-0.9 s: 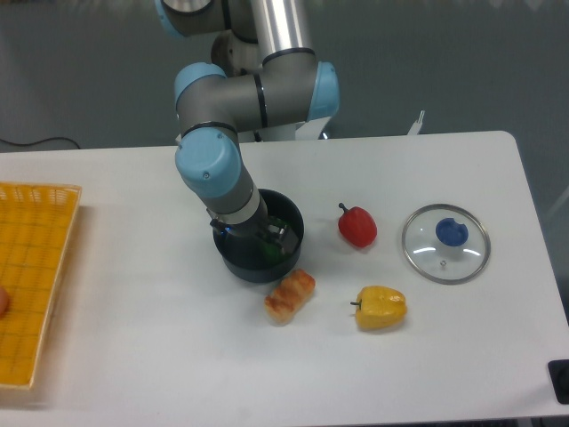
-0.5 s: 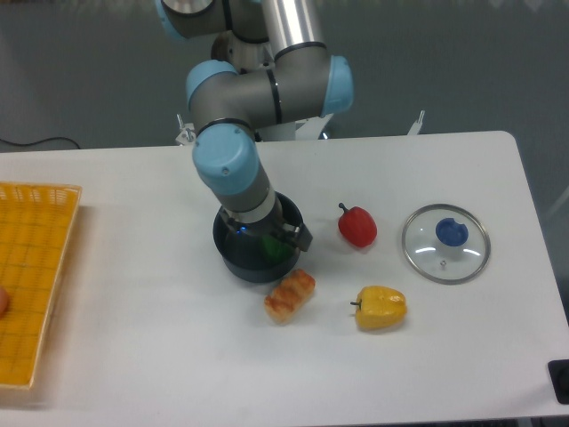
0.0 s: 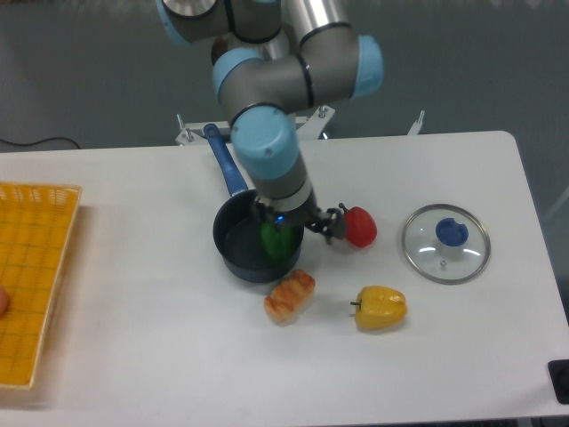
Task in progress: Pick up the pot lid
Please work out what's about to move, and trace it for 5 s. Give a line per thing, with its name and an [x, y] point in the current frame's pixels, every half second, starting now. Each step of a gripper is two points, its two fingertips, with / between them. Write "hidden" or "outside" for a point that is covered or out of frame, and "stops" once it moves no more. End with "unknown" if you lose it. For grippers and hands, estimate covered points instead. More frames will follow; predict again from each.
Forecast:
gripper: [328, 240]/[281, 228] [366, 225]/[318, 210] [388, 212]/[342, 192] [421, 200]/[375, 178] [469, 199]/[422, 181] [492, 229]/[448, 207] [486, 241]/[444, 217] [475, 243]/[435, 219] [473, 244]/[433, 220] [469, 243]/[435, 223] [460, 239]/[442, 229]

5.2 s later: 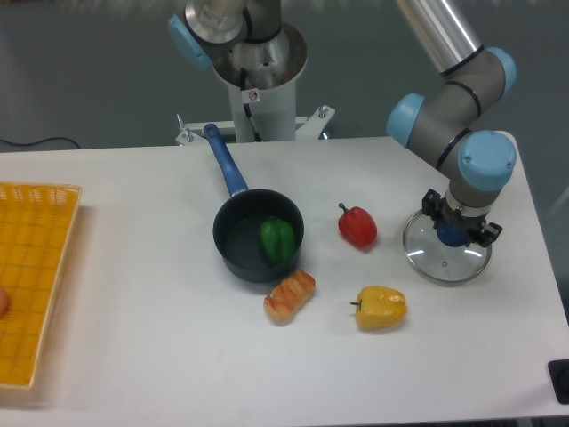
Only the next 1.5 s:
glass pot lid with blue knob: [447, 245] [449, 238] [432, 233] [420, 232]
gripper: [460, 239]/[443, 230] [464, 231]/[448, 222] [448, 227]/[431, 217] [434, 227]/[416, 217]

